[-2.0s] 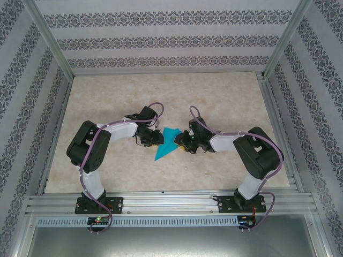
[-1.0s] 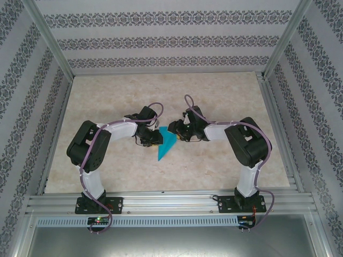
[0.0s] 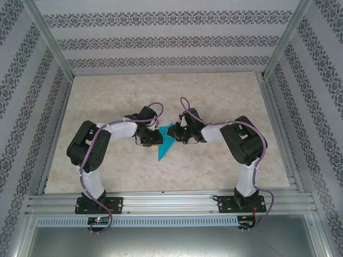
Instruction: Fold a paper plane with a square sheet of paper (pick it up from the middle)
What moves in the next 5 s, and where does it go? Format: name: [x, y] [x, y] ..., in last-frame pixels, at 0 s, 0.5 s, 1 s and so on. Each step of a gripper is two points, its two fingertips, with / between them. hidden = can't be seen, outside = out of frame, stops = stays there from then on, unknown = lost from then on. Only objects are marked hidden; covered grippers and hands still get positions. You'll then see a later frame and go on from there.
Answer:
teal folded paper: [167, 139] [172, 135] [195, 134] [190, 139] [178, 144] [169, 144] [168, 143] stops
robot's left gripper: [158, 145]/[162, 144] [153, 141]/[157, 140] [133, 136]/[140, 134] [119, 136]/[127, 132] [117, 137]/[126, 132] [119, 139]/[129, 134] [126, 140]/[136, 137] [135, 139]/[144, 136] [144, 140]/[153, 137] [146, 143]/[155, 139] [147, 143]/[156, 139]
robot's right gripper: [167, 134]/[168, 136] [171, 133]/[171, 133] [194, 118]/[195, 118] [186, 129]/[187, 128] [168, 136]/[171, 135] [162, 129]/[169, 130] [163, 131]/[166, 132] [169, 132]/[171, 134] [172, 129]/[175, 131] [169, 142]/[170, 143] [171, 143]/[173, 144]

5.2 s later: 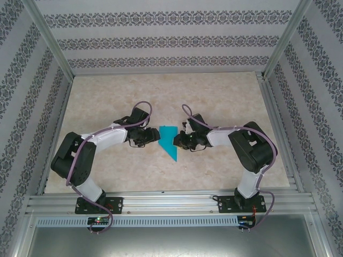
robot's left gripper: [149, 142]/[158, 139] [154, 141]/[163, 136] [158, 140]/[165, 136] [161, 137]/[167, 133] [160, 137]/[166, 132] [160, 136]/[166, 131] [159, 136]/[166, 131] [152, 134]/[159, 130] [141, 137]/[150, 133] [141, 138]/[149, 134] [144, 140]/[152, 135]
robot's right gripper: [173, 144]/[175, 145] [173, 144]/[175, 145] [173, 144]/[175, 145] [174, 144]/[175, 145] [174, 145]/[175, 145] [175, 145]/[176, 146] [175, 145]/[176, 146] [175, 146]/[176, 146] [174, 142]/[177, 142] [174, 148]/[177, 148] [173, 154]/[175, 153]

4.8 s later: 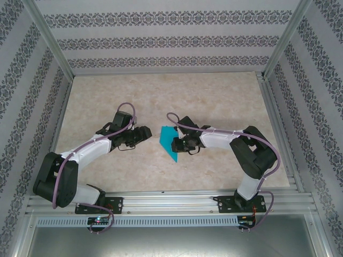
teal folded paper: [169, 141] [167, 148] [167, 148] [167, 148] [168, 147] [171, 144] [170, 141] stops
robot's left gripper: [142, 140]/[151, 135] [146, 144]/[154, 139] [154, 146]/[160, 142] [157, 146]/[163, 142] [160, 143]/[165, 139] [162, 141]/[163, 141] [162, 138]/[162, 138] [161, 138]/[162, 138] [161, 139]/[161, 139] stops
robot's right gripper: [174, 149]/[176, 149] [174, 155]/[176, 155] [174, 155]/[176, 154] [174, 155]/[176, 154] [173, 155]/[176, 154] [178, 151]/[181, 150] [170, 154]/[175, 150] [167, 156]/[172, 151] [170, 153]/[172, 150] stops

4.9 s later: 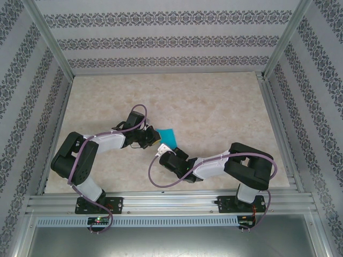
robot's left gripper: [160, 140]/[161, 139] [154, 140]/[160, 135] [154, 143]/[161, 137] [157, 142]/[160, 139] [159, 139]/[160, 139] [159, 140]/[159, 139] [149, 138]/[156, 132] [141, 140]/[150, 134] [142, 144]/[150, 138] [146, 145]/[153, 140] [154, 145]/[159, 142]

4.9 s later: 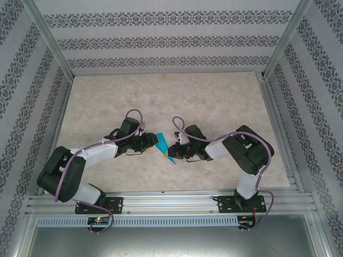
robot's left gripper: [153, 145]/[158, 142] [156, 145]/[161, 142] [156, 146]/[162, 143] [155, 143]/[160, 140] [154, 143]/[159, 140] [155, 143]/[160, 140] [160, 143]/[165, 140] [162, 144]/[167, 141] [163, 143]/[169, 140] [162, 138]/[168, 135] [159, 140]/[165, 137]

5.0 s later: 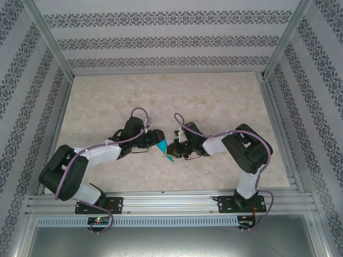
robot's right gripper: [167, 153]/[167, 153] [167, 154]/[167, 154] [167, 154]/[167, 154] [167, 154]/[167, 154] [167, 153]/[167, 153] [172, 155]/[173, 156] [171, 158]/[172, 158] [174, 156]/[176, 157] [166, 153]/[167, 153] [168, 157]/[168, 158] [169, 159]/[170, 159]

